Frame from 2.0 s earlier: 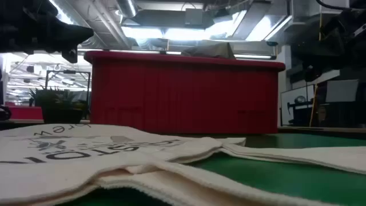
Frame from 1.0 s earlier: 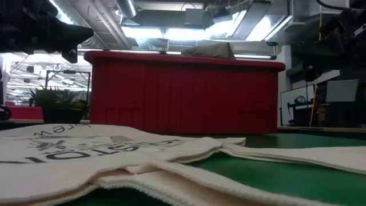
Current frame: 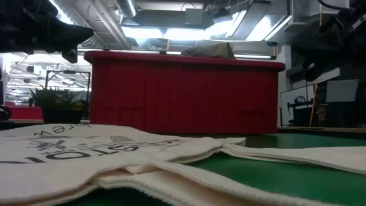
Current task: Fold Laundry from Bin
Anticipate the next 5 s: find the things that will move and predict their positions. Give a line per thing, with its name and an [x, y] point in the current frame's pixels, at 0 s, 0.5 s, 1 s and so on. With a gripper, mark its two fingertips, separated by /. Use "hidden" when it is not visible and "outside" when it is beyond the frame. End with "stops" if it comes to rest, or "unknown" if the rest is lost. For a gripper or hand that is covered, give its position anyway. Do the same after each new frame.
khaki shorts: [209, 64] [209, 64] [209, 64] [209, 64] [209, 64] [209, 64] [210, 65] [210, 49] [218, 38] [226, 30] [226, 30]
left gripper: [93, 32]/[75, 62] [93, 32]/[75, 62] [95, 35]/[74, 63] [95, 35]/[74, 63] [95, 35]/[74, 63] [95, 35]/[74, 63] [95, 35]/[74, 63] [93, 15]/[74, 52] [90, 0]/[73, 41] [91, 0]/[72, 21] [117, 0]/[101, 9]
right gripper: [293, 49]/[307, 79] [290, 22]/[308, 61] [280, 0]/[295, 22] [214, 16]/[222, 13] [206, 39]/[215, 20] [209, 46]/[218, 28] [216, 54]/[221, 50] [210, 7]/[216, 5] outside outside outside

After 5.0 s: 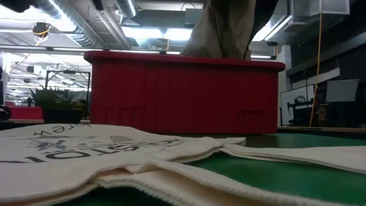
khaki shorts: [226, 30] [226, 29] [221, 30] [223, 30] [226, 30] [224, 30] [224, 30] [221, 30] [219, 31] stops

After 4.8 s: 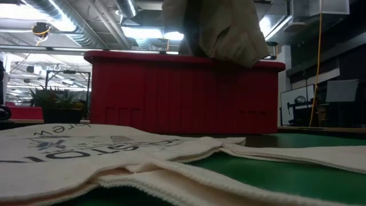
khaki shorts: [217, 31] [217, 31] [217, 31] [216, 31] [212, 32] [212, 33] [210, 30] [203, 26] [187, 29] [180, 34] [182, 46]
right gripper: outside outside [280, 33]/[273, 21] [269, 43]/[260, 34] [259, 51]/[249, 44] [249, 51]/[245, 47] [249, 53]/[247, 49] outside outside outside outside

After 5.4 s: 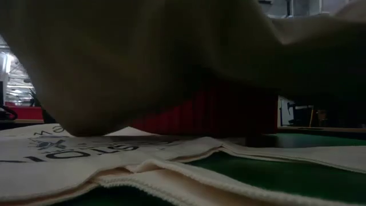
khaki shorts: [180, 57] [183, 72] [183, 79] [181, 96] [183, 103] stops

